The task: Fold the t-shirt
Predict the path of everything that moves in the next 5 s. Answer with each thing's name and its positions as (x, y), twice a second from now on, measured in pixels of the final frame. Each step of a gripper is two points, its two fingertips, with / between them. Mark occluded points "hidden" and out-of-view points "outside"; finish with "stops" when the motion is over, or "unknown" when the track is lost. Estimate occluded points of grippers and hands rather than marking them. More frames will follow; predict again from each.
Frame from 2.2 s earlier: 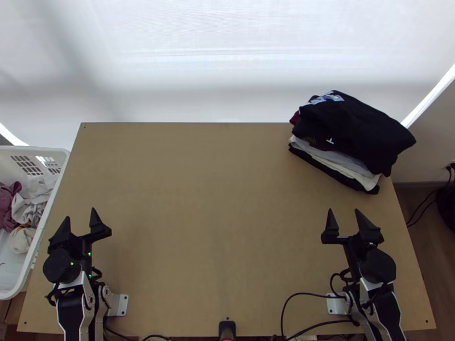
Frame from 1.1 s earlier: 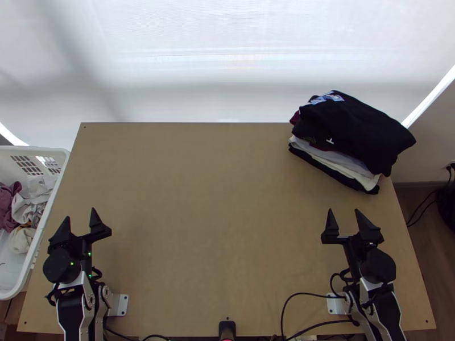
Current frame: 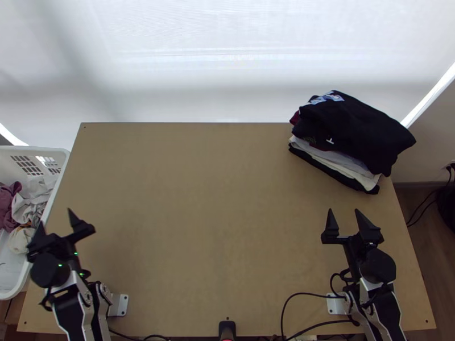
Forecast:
light grey t-shirt: (31, 200) (31, 200) (31, 200) (31, 200) (31, 200) (31, 200) (32, 200) (27, 194) (29, 186) (63, 172) (97, 157)
robot's left gripper: (54, 212)/(54, 212) outside outside outside (1, 201)/(1, 201) (14, 207)/(14, 207) (19, 208)/(19, 208) outside outside outside outside

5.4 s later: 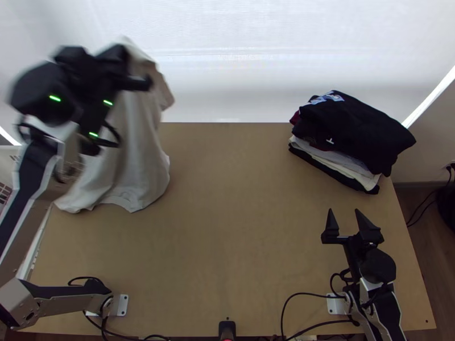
light grey t-shirt: (124, 146) (162, 170) (192, 175) (210, 181) (211, 184) (212, 188) stops
robot's left gripper: (117, 36)/(160, 39) (245, 97)/(280, 120) (295, 113)/(329, 137) (317, 109)/(317, 109) (172, 6)/(172, 6) (41, 51)/(41, 51) (57, 161)/(57, 161) (51, 181)/(51, 181) (49, 184)/(49, 184) (29, 195)/(29, 195) (36, 203)/(36, 203)
robot's right gripper: (344, 208)/(344, 208) (344, 208)/(344, 208) (344, 208)/(344, 208) (344, 208)/(344, 208) (344, 208)/(344, 208) (343, 208)/(343, 208) (330, 210)/(330, 210) (327, 211)/(327, 211) (295, 177)/(295, 177) (191, 180)/(191, 180) (185, 205)/(185, 205)

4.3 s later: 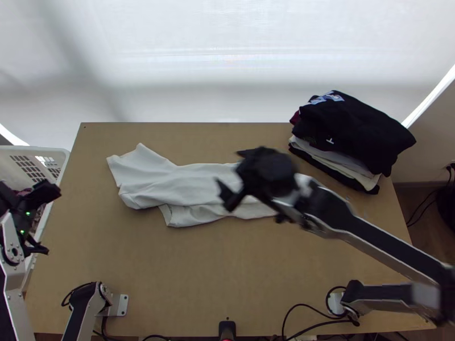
light grey t-shirt: (213, 190) (213, 190) (213, 190) (223, 193) (239, 192) (255, 192) (264, 192) stops
robot's left gripper: (33, 188)/(33, 188) (37, 202)/(37, 202) (34, 205)/(34, 205) (36, 206)/(36, 206) (47, 204)/(47, 204) (49, 199)/(49, 199) (51, 201)/(51, 201) (49, 199)/(49, 199) (45, 193)/(45, 193) stops
robot's right gripper: (224, 163)/(224, 163) (179, 202)/(179, 202) (194, 192)/(194, 192) (217, 196)/(217, 196) (272, 181)/(272, 181) (255, 186)/(255, 186) (236, 219)/(236, 219) (226, 223)/(226, 223) (216, 212)/(216, 212) (218, 216)/(218, 216) (215, 205)/(215, 205)

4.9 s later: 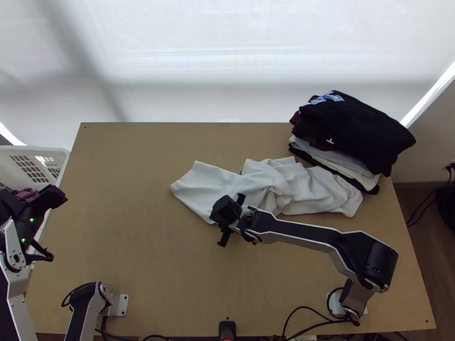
light grey t-shirt: (264, 190) (272, 185) (279, 173) (280, 170) (280, 167) (270, 151) (252, 125) (222, 98) (191, 99) (174, 150) (194, 209)
robot's left gripper: (44, 194)/(44, 194) (75, 184)/(75, 184) (145, 167)/(145, 167) (194, 155)/(194, 155) (226, 179)/(226, 179) (209, 155)/(209, 155) (151, 79)/(151, 79) (68, 34)/(68, 34) outside outside (9, 177)/(34, 161)
robot's right gripper: (219, 212)/(219, 212) (213, 150)/(213, 150) (262, 108)/(262, 108) (299, 96)/(299, 96) (297, 98)/(297, 98) (298, 96)/(298, 96) (337, 63)/(337, 63) (367, 37)/(367, 37) (371, 40)/(371, 40) (361, 109)/(361, 109) (327, 187)/(327, 187)

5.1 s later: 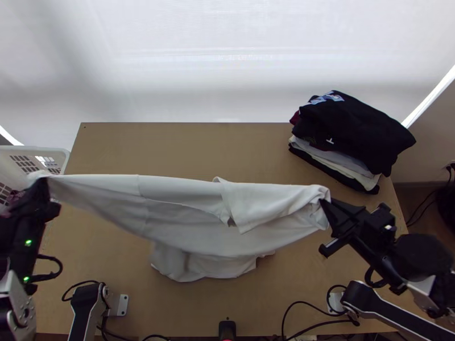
light grey t-shirt: (198, 221) (218, 212) (244, 198) (248, 198) (252, 198) stops
robot's left gripper: (30, 180)/(54, 165) (102, 157)/(125, 147) (178, 130)/(202, 126) (205, 125)/(228, 121) (217, 111)/(217, 111) (210, 115)/(210, 115) (179, 162)/(179, 162) (168, 225)/(168, 225) (170, 240)/(170, 240) (175, 234)/(175, 234) (174, 232)/(174, 232)
robot's right gripper: (323, 193)/(323, 193) (318, 185)/(318, 185) (345, 165)/(345, 165) (347, 163)/(347, 163) (350, 139)/(350, 139) (312, 138)/(312, 138) (300, 140)/(300, 140) (293, 144)/(293, 144) (292, 145)/(292, 145) (287, 141)/(287, 141) (262, 149)/(262, 149)

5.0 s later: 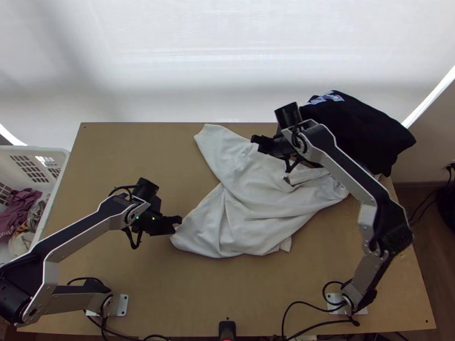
light grey t-shirt: (253, 198) (253, 198) (253, 197) (251, 193) (234, 182) (210, 153) (197, 112) (186, 160) (89, 269) (94, 254) (115, 247)
robot's left gripper: (174, 232)/(174, 232) (172, 229)/(172, 229) (159, 230)/(182, 226) (151, 223)/(174, 217) (115, 176)/(138, 165) (69, 117)/(73, 114) outside/(13, 59) outside outside outside (51, 136)/(80, 125)
robot's right gripper: (262, 149)/(262, 149) (251, 147)/(251, 147) (249, 152)/(249, 152) (248, 152)/(248, 152) (253, 99)/(278, 111) (263, 73)/(289, 86) (341, 23)/(374, 31) outside outside (360, 176)/(360, 176) (312, 200)/(312, 200)

